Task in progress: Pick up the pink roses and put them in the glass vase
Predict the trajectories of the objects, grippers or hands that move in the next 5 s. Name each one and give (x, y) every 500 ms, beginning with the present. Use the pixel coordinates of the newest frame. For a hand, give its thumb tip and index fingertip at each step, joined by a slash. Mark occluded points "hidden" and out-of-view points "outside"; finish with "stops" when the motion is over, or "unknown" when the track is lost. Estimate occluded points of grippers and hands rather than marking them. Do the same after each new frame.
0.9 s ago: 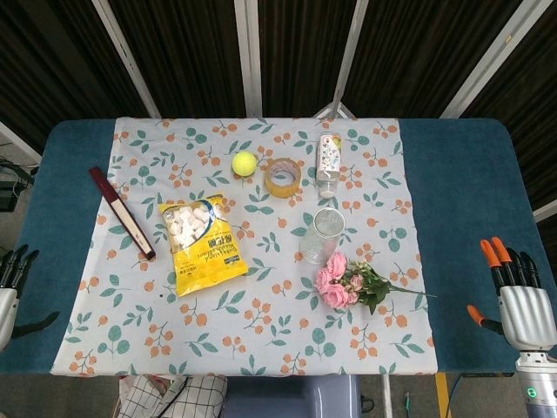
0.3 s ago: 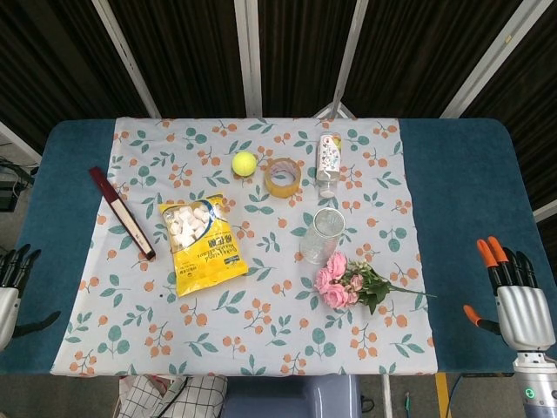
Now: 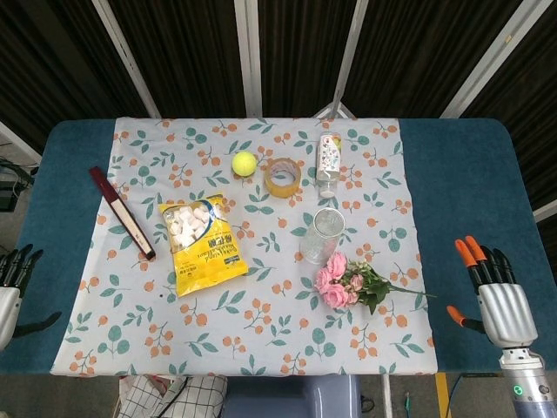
pink rose bouquet: (356, 284) (356, 284) (355, 284) (355, 282) (376, 260) (430, 198) (468, 147) (406, 140) (364, 138) (351, 145) (354, 165)
left robot hand: (61, 313)/(43, 250) (67, 314)/(52, 252) stops
right robot hand: (448, 307)/(457, 240) (396, 308)/(387, 245) (360, 306)/(349, 246) (352, 299)/(348, 261) (371, 278)/(371, 240) (424, 219)/(438, 186) (449, 161)/(474, 141) (392, 149)/(413, 134) (353, 144)/(373, 132) (341, 149)/(359, 138) (344, 170)/(361, 157)

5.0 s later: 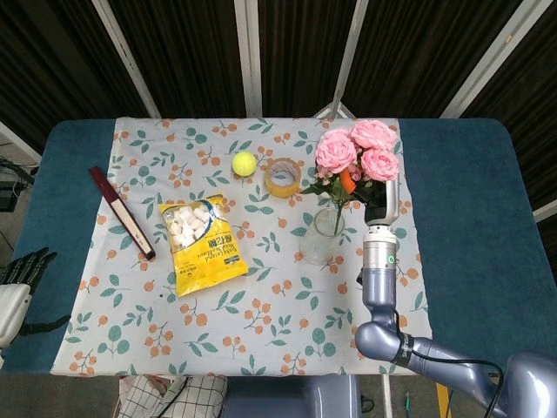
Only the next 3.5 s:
pink rose bouquet: (354, 165) (358, 181) (347, 199) (345, 201) (342, 206) (350, 219) stops
left robot hand: (71, 316)/(57, 253) (71, 316)/(58, 253) (73, 317)/(60, 253) (73, 317)/(60, 253) (72, 317)/(59, 253) (73, 317)/(60, 253) (69, 316)/(55, 253) (61, 314)/(44, 253)
right robot hand: (344, 170)/(361, 157) (349, 193)/(365, 173) (342, 213)/(355, 189) (340, 215)/(352, 191) (337, 226)/(349, 165) (348, 245)/(360, 181) (370, 261)/(385, 207) (421, 293)/(432, 233)

